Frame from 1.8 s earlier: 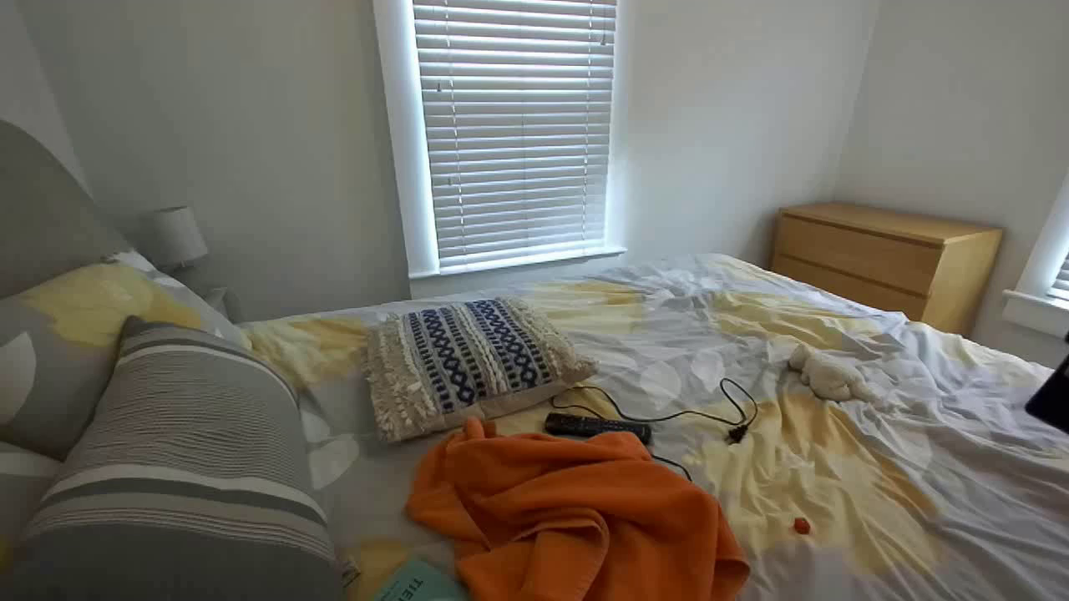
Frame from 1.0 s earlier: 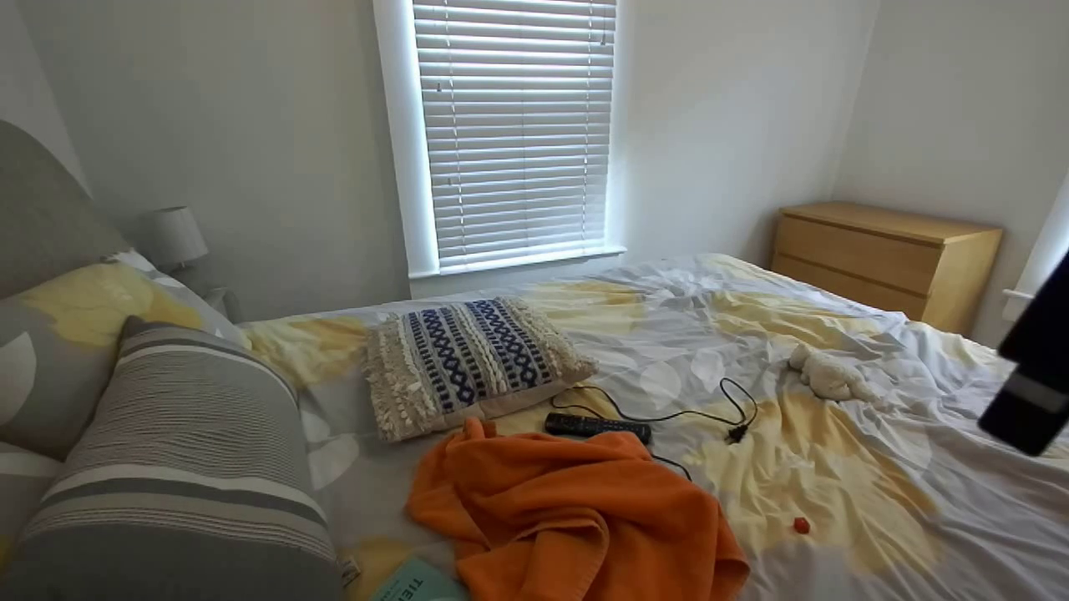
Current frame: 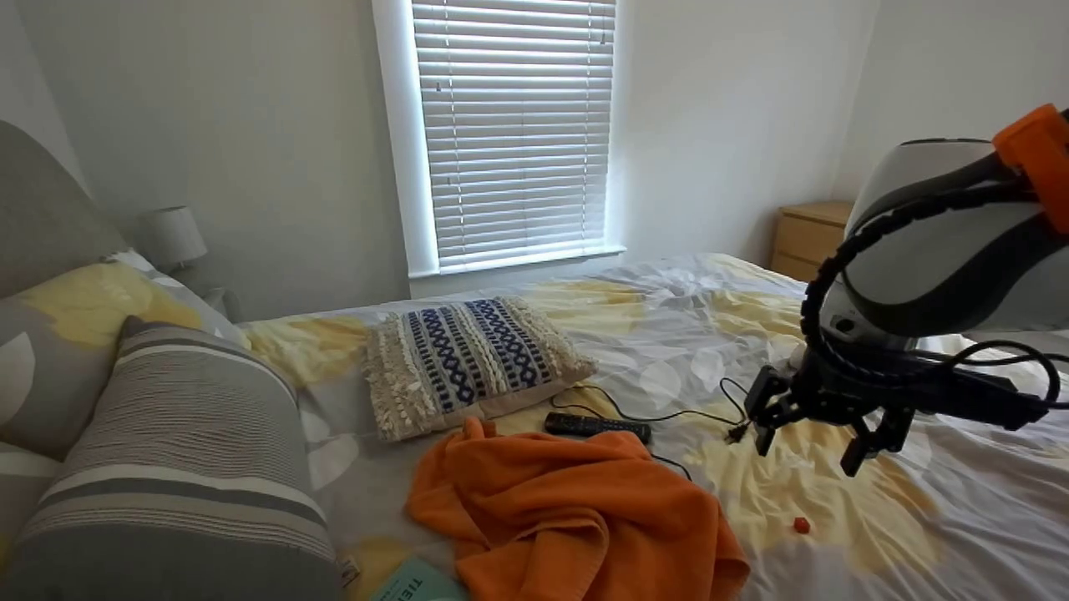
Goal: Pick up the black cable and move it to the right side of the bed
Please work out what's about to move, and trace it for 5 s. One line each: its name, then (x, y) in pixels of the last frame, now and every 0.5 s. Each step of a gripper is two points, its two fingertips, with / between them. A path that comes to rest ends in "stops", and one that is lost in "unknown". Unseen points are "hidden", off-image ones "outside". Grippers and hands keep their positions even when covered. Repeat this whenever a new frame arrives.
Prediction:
gripper: (843, 470)/(763, 453) (836, 458)/(757, 442) (815, 472)/(741, 450) (784, 506)/(720, 477) (757, 532)/(699, 499) (732, 531)/(680, 498) (705, 521)/(682, 504) (695, 510)/(691, 507) (705, 500)/(678, 480) (689, 482)/(667, 464) (686, 491)/(673, 480)

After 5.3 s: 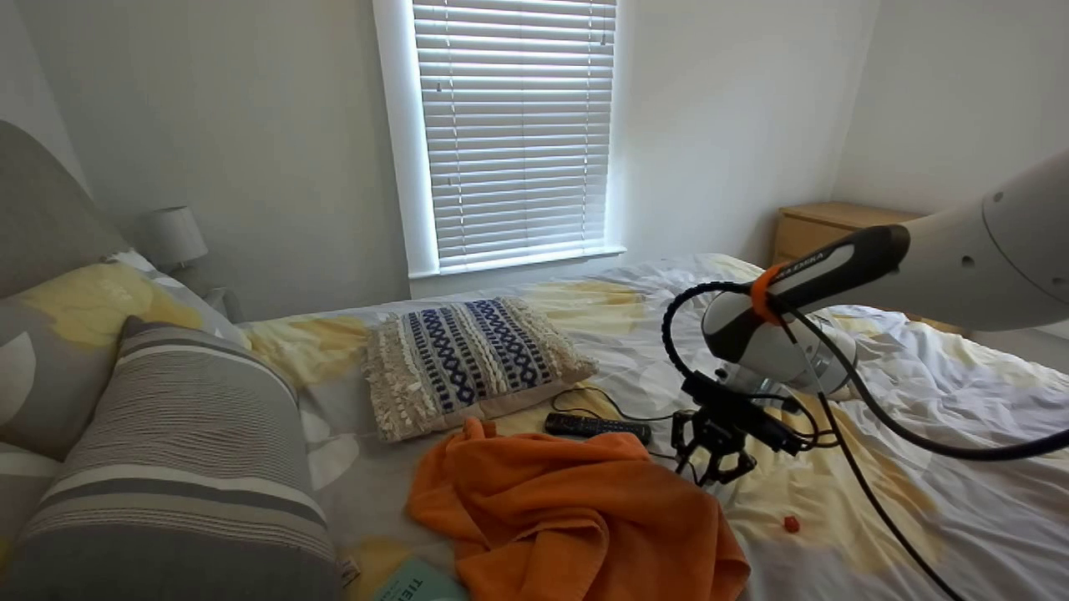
black cable: (665, 422) (665, 423) (666, 424) (666, 424) (665, 424) (666, 424) (669, 423) (693, 424) (755, 424) (821, 432) (836, 436)
black remote control: (598, 429) (598, 429) (598, 429) (598, 429) (598, 429) (598, 429) (598, 429) (613, 429) (683, 437) (732, 442) (733, 442)
black computer mouse: hidden hidden hidden hidden hidden hidden hidden hidden (675, 464) (762, 475) (792, 476)
gripper: (696, 494)/(677, 480) (711, 501)/(688, 486) (706, 499)/(705, 499) (711, 495)/(702, 490) (716, 491)/(682, 472) (697, 486)/(691, 483) (707, 465)/(703, 463) (775, 431)/(772, 429) (884, 440)/(880, 439) (993, 456)/(988, 455) (1015, 454)/(992, 452)

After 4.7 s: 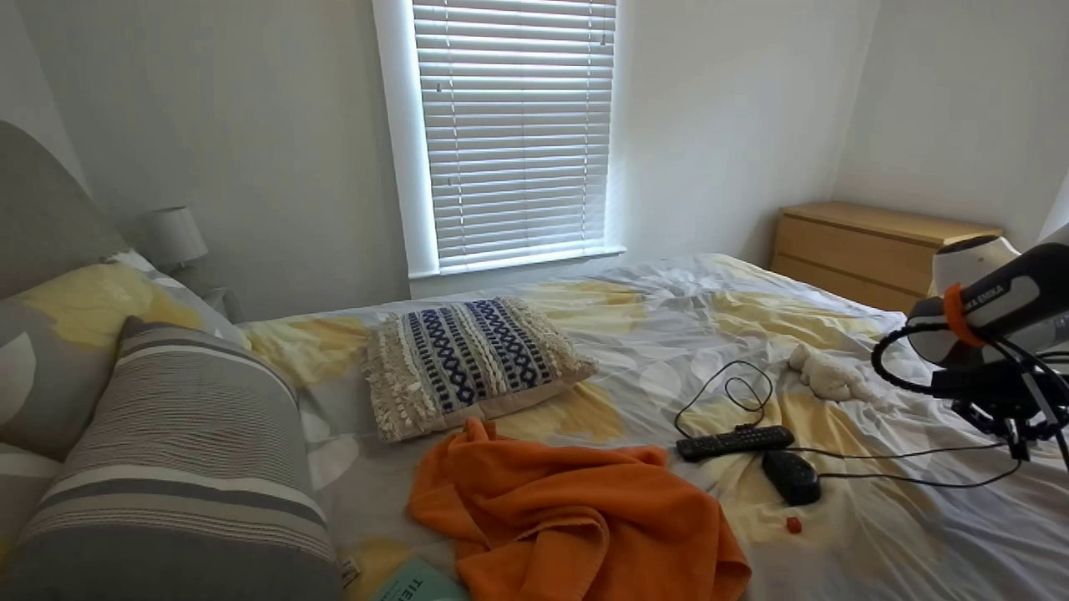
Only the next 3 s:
black cable: (842, 434) (830, 437) (810, 429) (803, 423) (840, 464) stops
gripper: (1027, 457)/(1022, 456) (971, 451)/(930, 444) (906, 431)/(839, 416) (910, 408)/(842, 393) (919, 377)/(845, 370) (866, 338)/(799, 334) (900, 342)/(823, 342)

